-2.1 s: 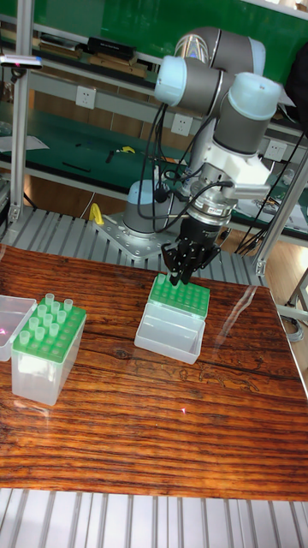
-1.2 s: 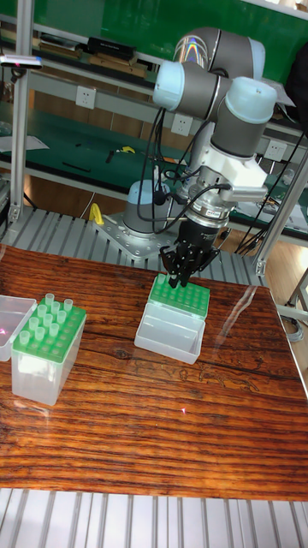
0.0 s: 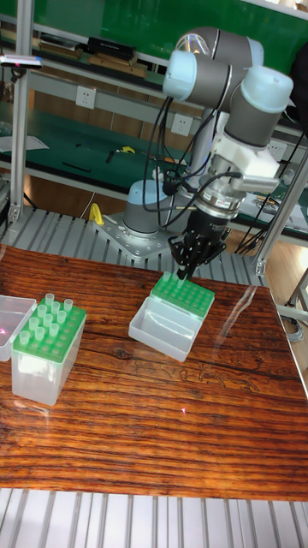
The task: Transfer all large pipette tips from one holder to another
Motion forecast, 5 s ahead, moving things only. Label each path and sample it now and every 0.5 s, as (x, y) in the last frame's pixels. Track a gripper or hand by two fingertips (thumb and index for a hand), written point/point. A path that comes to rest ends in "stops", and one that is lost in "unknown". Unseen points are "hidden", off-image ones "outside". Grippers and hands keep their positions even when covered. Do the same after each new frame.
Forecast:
large translucent pipette tip: (178, 292) (181, 282) (185, 270) (185, 267) (185, 264) (185, 263) (186, 261) (186, 256) (188, 250) (190, 243) (186, 238)
clear tip box with green rack: (173, 316) (172, 314) (171, 312) (171, 312) (170, 311) (170, 310) (171, 309) (174, 306) (176, 301) (179, 295) (173, 292)
black two-finger gripper: (180, 278)/(189, 277) (183, 268)/(192, 268) (188, 256)/(196, 256) (187, 252)/(196, 253) (187, 248)/(195, 249) (187, 248)/(196, 248) (188, 246)/(197, 246) (189, 239)/(198, 240) (191, 234)/(199, 234) (192, 228)/(201, 228) (190, 222)/(198, 223)

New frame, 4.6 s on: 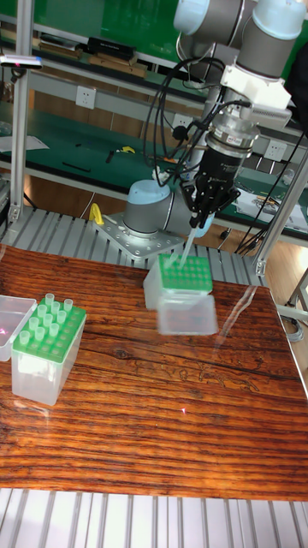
large translucent pipette tip: (190, 242) (184, 237) (183, 236) (184, 236) (184, 234) (185, 231) (178, 235) (167, 243) (156, 250) (148, 253) (145, 254)
clear tip box with green rack: (180, 294) (171, 292) stops
black two-finger gripper: (192, 227)/(201, 227) (189, 221)/(197, 222) (188, 220)/(196, 221) (187, 219)/(196, 220) (188, 217)/(197, 218) (189, 214)/(198, 215) (183, 217)/(192, 218) (172, 224)/(181, 225) (161, 231)/(169, 232) (154, 233)/(163, 234) (150, 233)/(159, 234)

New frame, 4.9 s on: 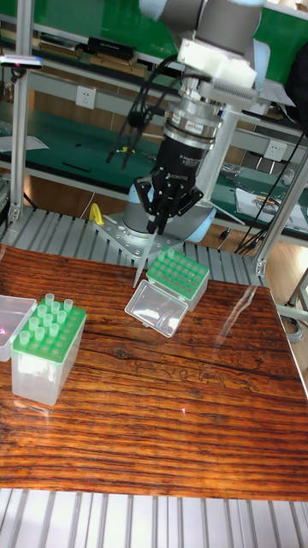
large translucent pipette tip: (145, 253) (144, 256) (143, 259) (128, 264) (111, 270) (98, 276) (86, 282) (73, 291) (61, 301) (49, 311) (54, 315)
black two-finger gripper: (151, 233)/(160, 234) (148, 234)/(158, 236) (146, 236)/(157, 237) (131, 238)/(142, 239) (114, 241)/(126, 242) (100, 247)/(113, 248) (86, 253)/(99, 254) (73, 264)/(86, 264) (60, 275)/(73, 275) (47, 286)/(61, 285) (52, 289)/(65, 289)

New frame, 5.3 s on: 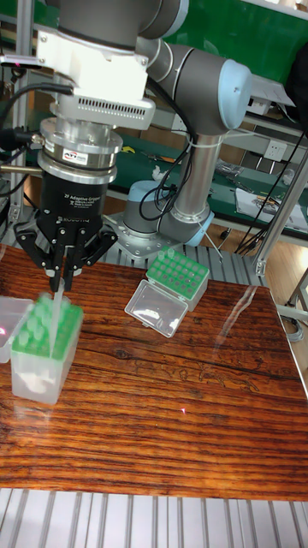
large translucent pipette tip: (56, 316) (58, 316) (59, 315) (59, 314) (57, 312) (55, 310) (51, 305) (47, 299) (49, 295) (57, 291) (71, 293)
clear tip box with green rack: (38, 346) (32, 344) (25, 342) (24, 342) (24, 342) (24, 342) (24, 342) (24, 342) (24, 342) (24, 342) (26, 344)
black two-finger gripper: (54, 291)/(67, 291) (56, 290)/(69, 290) (57, 290)/(71, 289) (57, 288)/(70, 288) (55, 287)/(68, 286) (53, 285)/(66, 285) (51, 280)/(64, 280) (49, 275)/(61, 275) (52, 271)/(64, 271) (62, 267)/(74, 267) (75, 269)/(87, 269)
human hand: outside outside outside outside outside outside outside (110, 456)/(69, 449) (96, 440)/(50, 437) (62, 398)/(1, 406) (58, 398)/(1, 399)

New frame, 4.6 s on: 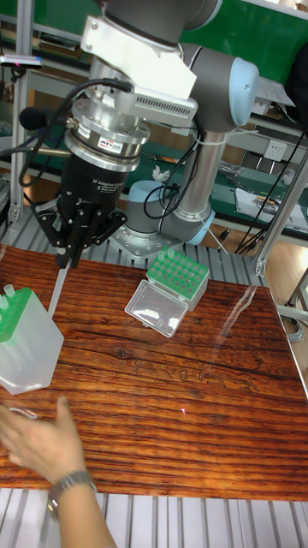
large translucent pipette tip: (57, 291) (75, 294) (93, 297) (95, 295) (88, 289) (77, 289) (61, 298) (46, 307) (37, 306) (34, 305) (34, 306)
clear tip box with green rack: (24, 342) (26, 345) (28, 348) stops
black two-finger gripper: (62, 267)/(74, 267) (79, 270)/(91, 270) (96, 272)/(108, 272) (99, 270)/(110, 270) (92, 264)/(104, 264) (81, 264)/(92, 264) (62, 271)/(75, 271) (43, 278)/(57, 278) (34, 279)/(47, 278) (29, 279)/(43, 278) (29, 281)/(43, 280)
human hand: (62, 398)/(1, 406) (57, 398)/(1, 397) (51, 399)/(0, 387) outside outside outside outside outside outside outside outside

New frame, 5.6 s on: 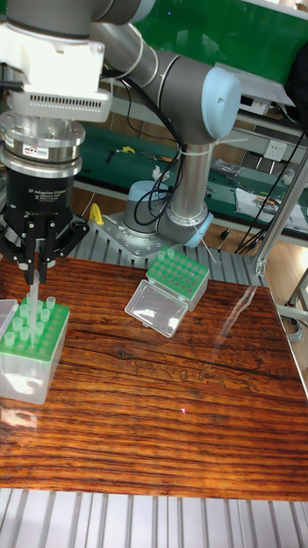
large translucent pipette tip: (34, 308) (33, 330) (32, 351) (32, 364) stops
clear tip box with green rack: (169, 292) (169, 292) (169, 292) (169, 292) (169, 292) (169, 292) (169, 292) (169, 292) (174, 296) (178, 301) (181, 304)
black two-finger gripper: (29, 284)/(42, 283) (29, 287)/(46, 285) (29, 290)/(49, 287) (40, 289)/(61, 286) (69, 279)/(86, 278) (97, 270)/(110, 270) (110, 260)/(121, 261) (99, 249)/(110, 250) (113, 256)/(122, 257) (127, 262)/(134, 264) (135, 266)/(141, 268)
human hand: outside outside outside outside outside outside (203, 439)/(185, 418) (184, 355)/(164, 341) (200, 343)/(184, 332) (215, 331)/(204, 323) (225, 324)/(216, 318)

